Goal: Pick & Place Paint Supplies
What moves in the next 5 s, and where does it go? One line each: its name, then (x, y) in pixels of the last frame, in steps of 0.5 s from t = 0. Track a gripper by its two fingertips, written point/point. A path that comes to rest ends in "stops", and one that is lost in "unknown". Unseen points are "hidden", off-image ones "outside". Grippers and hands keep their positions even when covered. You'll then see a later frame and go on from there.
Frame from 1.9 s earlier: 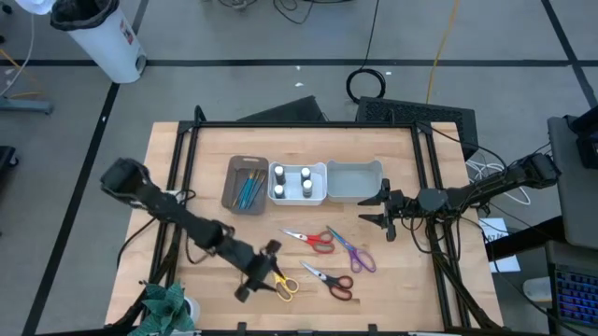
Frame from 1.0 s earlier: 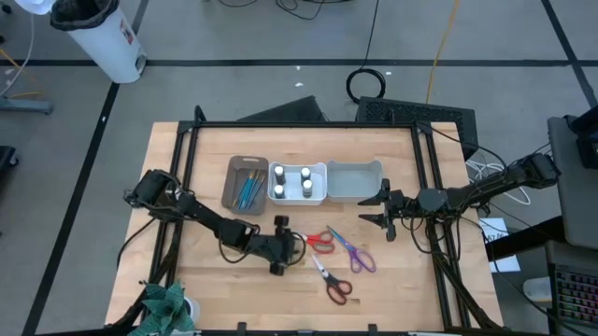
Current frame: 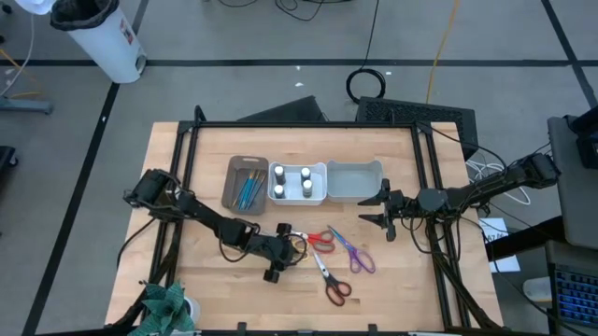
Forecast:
yellow-handled scissors: (293, 249) (293, 249) (293, 248) (293, 245) (294, 245) (302, 225) (311, 192) (314, 189) (313, 199) (307, 198) (308, 196)
robot's left gripper: (299, 254)/(296, 265) (296, 256)/(294, 267) (292, 257)/(290, 268) (290, 260)/(290, 261) (293, 264)/(293, 265) (313, 241)/(313, 242) (322, 205)/(322, 207) (326, 195)/(326, 196) (322, 208)/(322, 210) (319, 209)/(319, 210) (317, 209)/(317, 210)
robot's right gripper: (358, 215)/(358, 204) (358, 215)/(358, 204) (358, 215)/(358, 204) (358, 215)/(358, 204) (358, 215)/(358, 204) (358, 215)/(358, 204) (358, 215)/(358, 204) (359, 214)/(358, 205) (356, 205)/(355, 193) (321, 211)/(322, 197) (312, 206)/(315, 196)

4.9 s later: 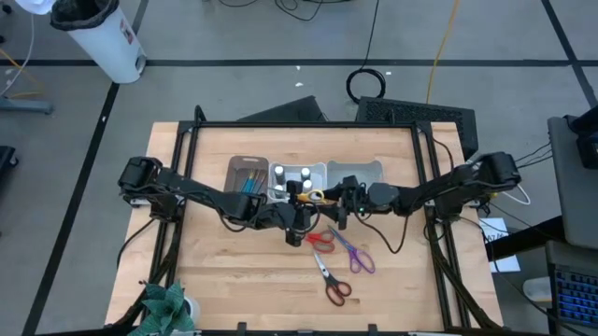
yellow-handled scissors: (307, 197) (310, 193) (312, 188) (328, 181) (360, 177) (361, 186) (358, 187) (358, 187) (360, 182) stops
robot's left gripper: (317, 209)/(317, 210) (318, 209)/(317, 210) (320, 221)/(319, 230) (322, 230)/(319, 248) (321, 227)/(318, 245) (321, 222)/(320, 240) (322, 225)/(319, 243) (322, 225)/(319, 242) (322, 223)/(320, 241) (321, 219)/(320, 236) (319, 219)/(318, 236)
robot's right gripper: (313, 206)/(315, 195) (313, 203)/(314, 200) (315, 199)/(315, 198) (340, 180)/(340, 179) (375, 179)/(375, 178) (369, 187)/(370, 186) (365, 185)/(366, 183) (361, 183)/(365, 176) (353, 201)/(355, 186) (356, 241)/(357, 225) (370, 255)/(373, 244)

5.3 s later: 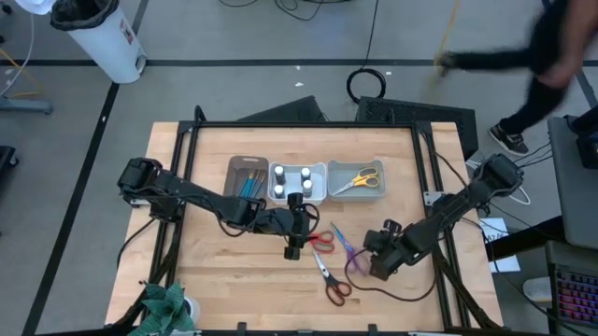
red-handled scissors: (314, 240) (314, 240) (306, 244) (290, 251) stops
purple-handled scissors: (353, 254) (353, 253) (356, 251) (365, 240) (376, 210) (374, 183) (365, 178) (360, 179) stops
robot's right gripper: (372, 256)/(375, 246) (363, 264)/(366, 255) (368, 251)/(369, 249) (378, 239)/(378, 239) (387, 205)/(387, 205) (388, 171)/(387, 171) (384, 168)/(384, 168) (371, 172)/(371, 172) (372, 172)/(372, 172) stops

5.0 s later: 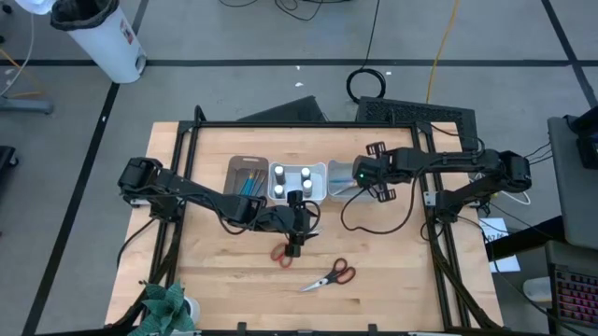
robot's left gripper: (318, 216)/(318, 233) (318, 216)/(318, 233) (318, 216)/(317, 233) (318, 216)/(317, 233) (318, 216)/(317, 233) (318, 212)/(318, 229) (318, 206)/(319, 223) (290, 231)/(289, 246) (277, 243)/(277, 258) (277, 236)/(279, 250) (280, 245)/(280, 246)
robot's right gripper: (375, 171)/(375, 170) (376, 173)/(376, 173) (380, 169)/(380, 168) (371, 177)/(371, 176) (367, 170)/(366, 163) (355, 188)/(356, 178) (348, 215)/(348, 206) (346, 226)/(346, 216) (343, 225)/(343, 216) stops

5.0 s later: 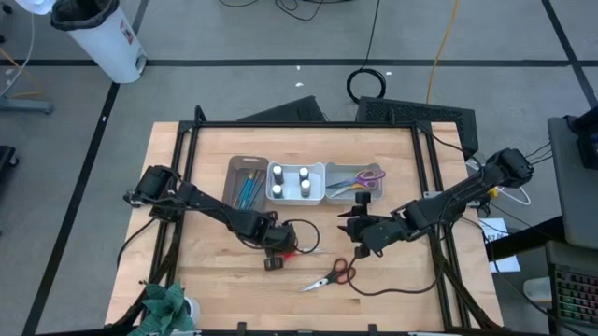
red-handled scissors: (291, 253) (309, 249) (331, 260) (336, 243) (341, 226) (344, 214) (345, 212) (345, 211) (344, 212) (346, 211) (353, 199)
robot's left gripper: (280, 245)/(280, 246) (302, 240)/(302, 241) (329, 249)/(328, 250) (341, 204)/(341, 205) (339, 220)/(339, 221) (345, 203)/(345, 204) (345, 199)/(345, 200) (344, 199)/(344, 200) (344, 200)/(344, 201) (339, 191)/(340, 201) (322, 185)/(325, 204)
robot's right gripper: (338, 226)/(338, 217) (344, 222)/(346, 213) (354, 209)/(356, 200) (351, 212)/(353, 203) (352, 224)/(351, 214) (347, 228)/(347, 211) (344, 221)/(347, 200) (341, 217)/(344, 198) (337, 216)/(338, 204) (339, 214)/(340, 205) (345, 183)/(347, 176)

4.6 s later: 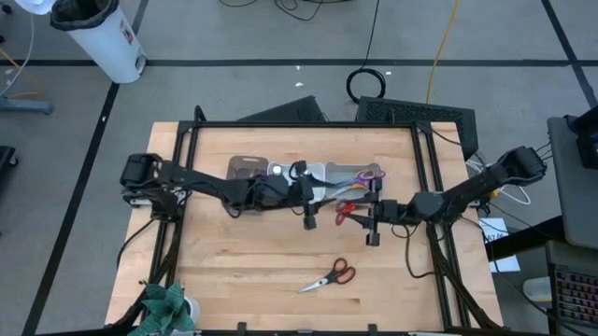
red-handled scissors: (347, 211) (354, 196) (362, 180) (360, 183) (357, 189) stops
black-and-red-handled scissors: (334, 276) (334, 276) (334, 276) (334, 276) (334, 276) (334, 276) (334, 276) (334, 275) (335, 271) (335, 266) (335, 262)
robot's left gripper: (335, 186)/(337, 199) (323, 185)/(326, 204) stops
robot's right gripper: (342, 212)/(342, 203) (349, 175)/(351, 168) (358, 178)/(359, 172) (357, 184)/(358, 172) (357, 187)/(358, 171) (342, 211)/(341, 194) (343, 269)/(336, 252) (345, 277)/(338, 264) (350, 264)/(347, 256) (349, 256)/(348, 253) (345, 258)/(343, 254)

